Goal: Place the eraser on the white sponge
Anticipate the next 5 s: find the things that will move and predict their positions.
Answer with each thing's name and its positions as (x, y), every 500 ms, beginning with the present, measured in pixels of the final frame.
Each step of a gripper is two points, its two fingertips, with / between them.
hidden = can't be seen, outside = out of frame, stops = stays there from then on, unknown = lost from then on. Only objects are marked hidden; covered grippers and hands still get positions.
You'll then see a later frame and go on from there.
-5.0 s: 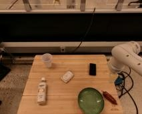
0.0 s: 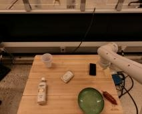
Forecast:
robot's right gripper: (105, 77)/(97, 66) (105, 77)/(97, 66) (105, 78)/(96, 67) (105, 78)/(96, 68) (105, 79)/(96, 68) (105, 79)/(96, 69) (106, 79)/(96, 69) (105, 78)/(95, 68) (100, 76)/(89, 68) (98, 75)/(87, 67) (97, 74)/(86, 67)

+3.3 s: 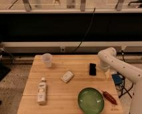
robot's right gripper: (106, 79)/(96, 69) (102, 77)/(92, 68) (99, 75)/(88, 68) (97, 74)/(86, 67) (98, 73)/(86, 67) (98, 73)/(86, 67) (98, 72)/(87, 67) (95, 71)/(91, 69) (94, 70)/(93, 70) (95, 69)/(94, 69) (95, 69)/(94, 69)

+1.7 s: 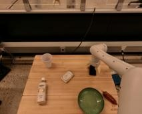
black rectangular eraser: (93, 69) (92, 70) (92, 70) (92, 70) (91, 70) (91, 70) (91, 70) (90, 70) stops
robot's right gripper: (97, 74)/(86, 67) (98, 73)/(86, 67) (98, 72)/(86, 67) (97, 72)/(89, 68) (94, 70)/(92, 70) (95, 70)/(95, 69) (95, 69)/(94, 69) (95, 69)/(94, 68) (94, 69)/(93, 69) (91, 69)/(91, 69) (89, 70)/(88, 70)

